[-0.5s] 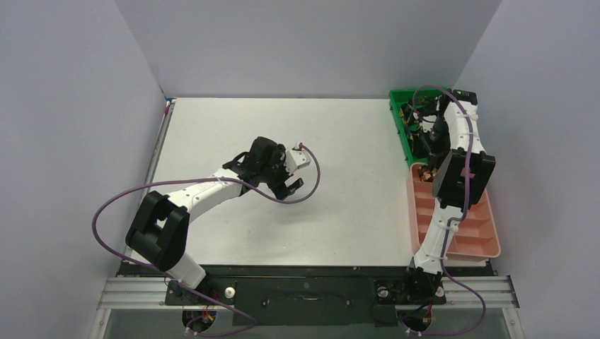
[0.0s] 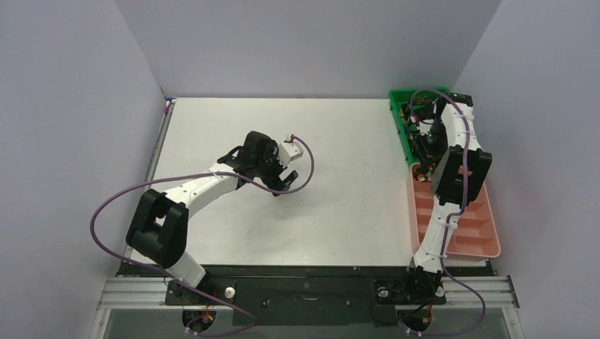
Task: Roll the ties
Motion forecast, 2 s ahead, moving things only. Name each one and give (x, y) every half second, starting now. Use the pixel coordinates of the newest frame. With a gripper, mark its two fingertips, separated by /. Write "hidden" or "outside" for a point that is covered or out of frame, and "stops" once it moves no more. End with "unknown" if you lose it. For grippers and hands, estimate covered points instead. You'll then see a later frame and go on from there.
robot's left gripper: (276, 168)/(289, 188) (267, 146)/(285, 160) (267, 149)/(284, 162) (259, 148)/(277, 159) (222, 106)/(246, 111)
robot's right gripper: (423, 175)/(433, 174) (430, 163)/(441, 163) (425, 172)/(433, 172) (425, 173)/(431, 173) (429, 126)/(446, 125)

